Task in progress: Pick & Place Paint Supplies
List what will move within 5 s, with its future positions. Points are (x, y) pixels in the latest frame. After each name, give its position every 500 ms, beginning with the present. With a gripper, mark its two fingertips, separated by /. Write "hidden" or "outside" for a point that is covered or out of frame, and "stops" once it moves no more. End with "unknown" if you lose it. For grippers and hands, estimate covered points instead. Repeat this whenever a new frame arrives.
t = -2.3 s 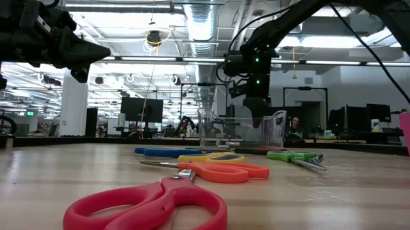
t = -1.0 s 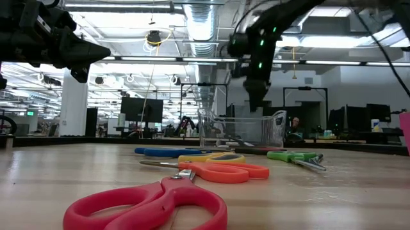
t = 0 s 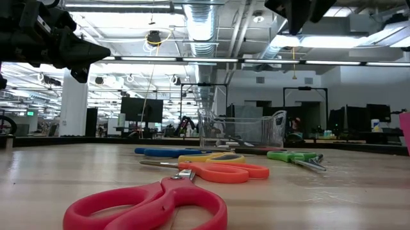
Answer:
black-handled paintbrush: (317, 158) (317, 158) (317, 158) (318, 158) (322, 159) (331, 160) (331, 160) (334, 161) (324, 151) (315, 141) (296, 105)
robot's right gripper: (309, 28)/(291, 38) (325, 112)/(302, 113) (324, 155)/(301, 151) (318, 154)/(294, 149) (338, 170)/(312, 164) (350, 172)/(327, 166) (342, 170)/(324, 166) (319, 165)/(318, 165) (305, 151)/(305, 151) (294, 130)/(294, 130) (274, 47)/(274, 47)

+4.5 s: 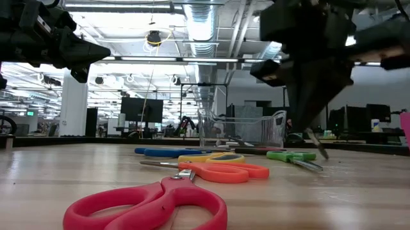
black-handled paintbrush: (315, 141) (296, 105) (289, 163) (301, 172) (302, 179) (299, 178) (299, 178) (299, 178) (296, 176) (293, 158) (291, 133)
robot's right gripper: (294, 130)/(294, 130) (274, 47)/(274, 47) (265, 22)/(265, 22) (254, 96)/(246, 99) (264, 67)/(240, 82) (232, 86)/(212, 93) (214, 176)/(196, 164) (235, 188)/(218, 174) (223, 185)/(216, 178) (218, 179)/(217, 179) (225, 17)/(225, 17)

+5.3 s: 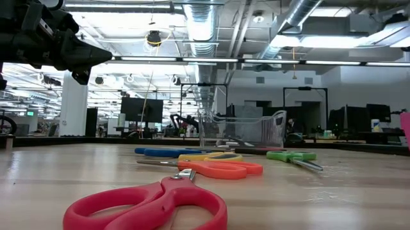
black-handled paintbrush: hidden hidden hidden (241, 114) (246, 124) (244, 137) (243, 142) stops
robot's right gripper: outside outside (218, 28)/(218, 28) (217, 102)/(217, 102) (225, 119)/(225, 119) (227, 121)/(228, 121) (230, 72)/(233, 73) (266, 63)/(270, 66) (284, 102)/(294, 106) (284, 118)/(298, 122) (287, 116)/(300, 122)

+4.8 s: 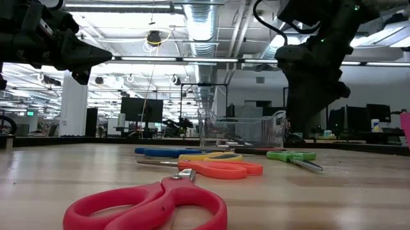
green scissors: (293, 158) (293, 158) (293, 158) (290, 158) (286, 158) (285, 157) (284, 156) (284, 156) (285, 156) (289, 138) (293, 121)
robot's left gripper: (111, 57)/(111, 57) (112, 57)/(112, 57) (113, 60)/(113, 60) (113, 62)/(113, 62) (113, 63)/(113, 63) (111, 43)/(111, 43) (107, 26)/(107, 26) (107, 27)/(107, 27) (107, 55)/(107, 55) stops
robot's right gripper: (286, 116)/(299, 121) (280, 137)/(292, 141) (289, 141)/(300, 140) (294, 150)/(303, 148) (296, 161)/(302, 159) (300, 161)/(301, 161) (300, 162)/(301, 162) (300, 162)/(301, 162) (300, 162)/(301, 162) (299, 155)/(300, 155) (301, 132)/(301, 132)

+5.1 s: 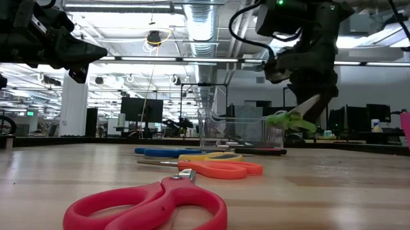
green scissors: (293, 118) (295, 111) (295, 67) (347, 34) (391, 3) hidden hidden hidden hidden hidden hidden
robot's right gripper: (302, 130)/(302, 130) (303, 126)/(304, 126) (297, 98)/(297, 99) (340, 75)/(340, 76) (408, 31)/(408, 31) outside outside outside outside outside outside

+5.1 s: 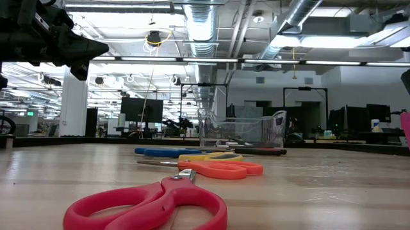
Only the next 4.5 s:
robot's right gripper: outside outside outside outside outside (348, 68)/(350, 72) (266, 79)/(272, 83) (254, 119)/(259, 120) (259, 149)/(263, 148) (263, 152)/(267, 151)

